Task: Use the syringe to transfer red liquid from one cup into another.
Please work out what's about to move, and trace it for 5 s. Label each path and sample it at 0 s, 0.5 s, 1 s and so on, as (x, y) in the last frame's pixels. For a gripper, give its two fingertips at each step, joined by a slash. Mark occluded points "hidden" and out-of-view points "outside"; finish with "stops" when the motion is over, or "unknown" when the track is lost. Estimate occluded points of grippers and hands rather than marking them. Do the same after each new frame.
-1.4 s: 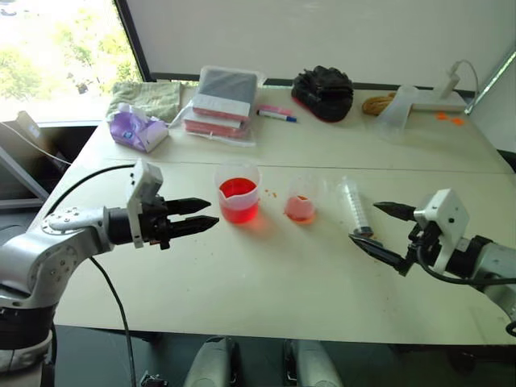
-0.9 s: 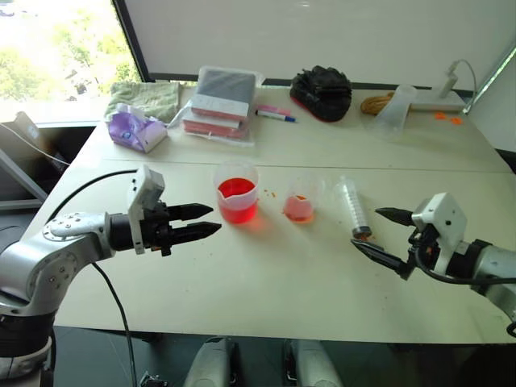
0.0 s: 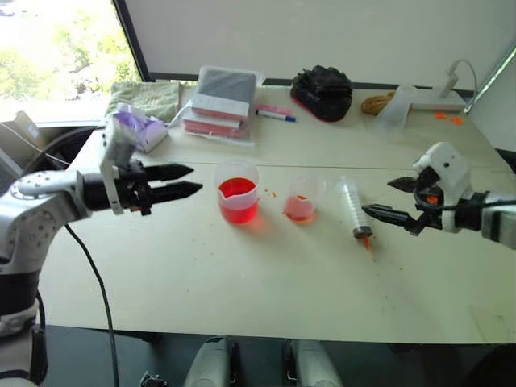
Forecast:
clear syringe with orange tip: (353, 207) (353, 207) (353, 207) (353, 207) (350, 207) (348, 207) (357, 173) (318, 111) (237, 91) (217, 106) (213, 131)
left gripper: (203, 186)/(194, 170) (210, 181)/(204, 162) (217, 175)/(214, 153) (222, 175)/(219, 151) (223, 174)/(220, 150) (224, 173)/(221, 149) (221, 163)/(216, 139) (204, 113)/(196, 92) (183, 60)/(172, 42) (192, 66)/(183, 49) (208, 86)/(203, 70)
right gripper: (361, 207)/(387, 184) (352, 207)/(376, 189) (342, 207)/(364, 195) (335, 207)/(355, 199) (335, 205)/(354, 199) (335, 204)/(353, 198) (345, 171)/(363, 166) (303, 112)/(325, 106) (216, 90)/(244, 83) (197, 108)/(224, 98) (196, 136)/(221, 123)

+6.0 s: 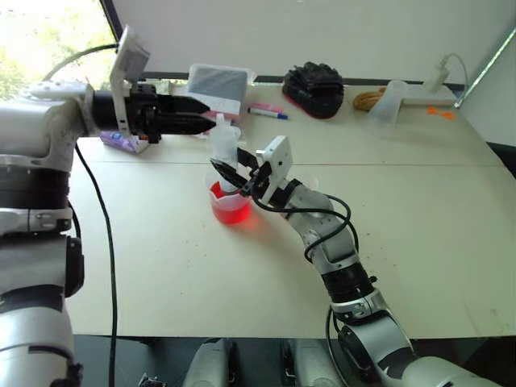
clear syringe with orange tip: (226, 155) (227, 157) (231, 157) (232, 157) (234, 155) (232, 153) (229, 155) (226, 156) (220, 155) (220, 147) (229, 133)
left gripper: (217, 124)/(210, 109) (229, 128)/(223, 114) (235, 128)/(230, 120) (236, 127)/(232, 121) (239, 123)/(235, 118) (239, 119)/(234, 114) (236, 119)/(231, 111) (234, 119)/(228, 108) (228, 119)/(219, 102) (197, 126)/(188, 110) (194, 125)/(183, 109)
right gripper: (210, 159)/(232, 146) (211, 162)/(233, 149) (216, 162)/(238, 150) (217, 162)/(239, 150) (218, 159)/(241, 148) (216, 161)/(239, 151) (213, 165)/(236, 153) (211, 168)/(233, 156) (205, 169)/(228, 156) (207, 161)/(230, 147) (214, 147)/(237, 133)

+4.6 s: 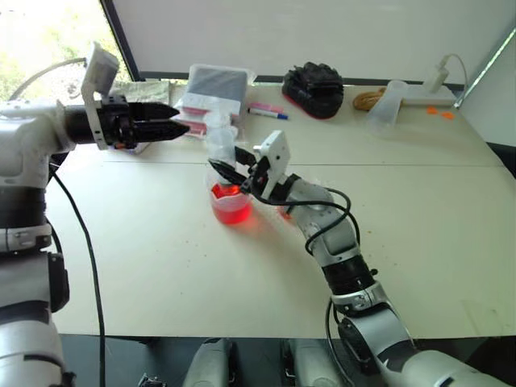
clear syringe with orange tip: (221, 145) (231, 130) (269, 93) (312, 102) (312, 123) (313, 130) (314, 133) (314, 137) (312, 140) (309, 141) (307, 142)
left gripper: (190, 128)/(181, 112) (194, 124)/(184, 108) (226, 106)/(217, 90) (267, 102)/(261, 86) (301, 92)/(295, 77) (322, 102)/(317, 85) (331, 104)/(322, 85) (327, 112)/(320, 94) (323, 119)/(317, 102) (319, 123)/(314, 107) (315, 127)/(310, 112)
right gripper: (208, 159)/(231, 145) (215, 143)/(239, 130) (249, 113)/(278, 99) (290, 117)/(320, 107) (292, 134)/(319, 125) (293, 139)/(320, 131) (295, 140)/(322, 132) (295, 141)/(322, 133) (294, 142)/(320, 134) (291, 143)/(318, 134) (289, 143)/(316, 135)

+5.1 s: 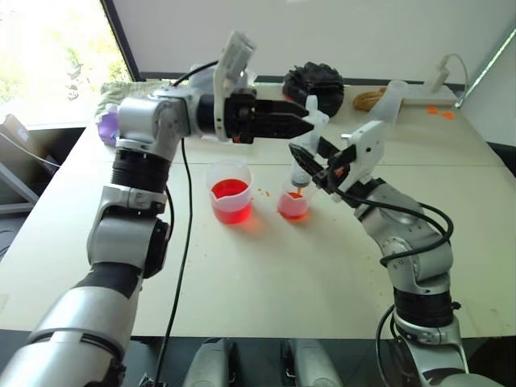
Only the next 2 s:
clear syringe with orange tip: (306, 143) (307, 135) (323, 121) (373, 134) (384, 193)
left gripper: (314, 127)/(310, 113) (277, 110)/(271, 97) (257, 152)/(252, 134) (247, 196)/(243, 173) (242, 210)/(239, 185)
right gripper: (289, 143)/(315, 135) (289, 137)/(316, 128) (306, 119)/(332, 113) (356, 130)/(378, 124) (366, 187)/(385, 177)

